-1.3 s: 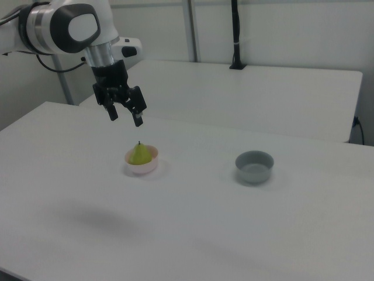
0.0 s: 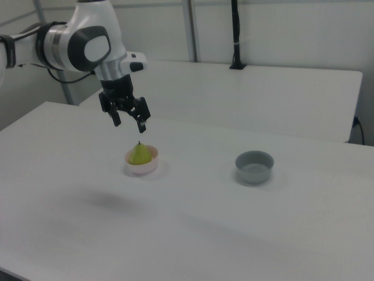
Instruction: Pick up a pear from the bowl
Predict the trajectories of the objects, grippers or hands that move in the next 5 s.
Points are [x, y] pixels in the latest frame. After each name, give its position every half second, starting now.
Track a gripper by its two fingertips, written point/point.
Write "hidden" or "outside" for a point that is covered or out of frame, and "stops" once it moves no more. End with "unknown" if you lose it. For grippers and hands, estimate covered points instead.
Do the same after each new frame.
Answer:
green pear: [140, 156] [140, 156] [140, 156] [141, 156] [141, 156] [140, 153] [139, 148] [145, 145] [166, 146] [186, 147] [189, 154]
gripper: [143, 131]/[120, 126] [143, 144]/[121, 140] [150, 152]/[129, 148] [152, 157]/[133, 153] [152, 159]/[133, 155] [151, 161]/[132, 158] [149, 160]/[133, 157] [148, 142]/[130, 139] [173, 140]/[155, 135] [196, 150]/[179, 146] [199, 158]/[182, 153]

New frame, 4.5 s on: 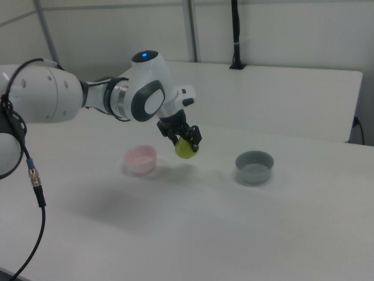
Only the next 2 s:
green pear: [186, 147] [189, 154] [193, 156] stops
gripper: [195, 150]/[178, 145] [199, 157]/[182, 153] [202, 157]/[181, 152] [195, 142]/[174, 136] [162, 121]/[138, 116]

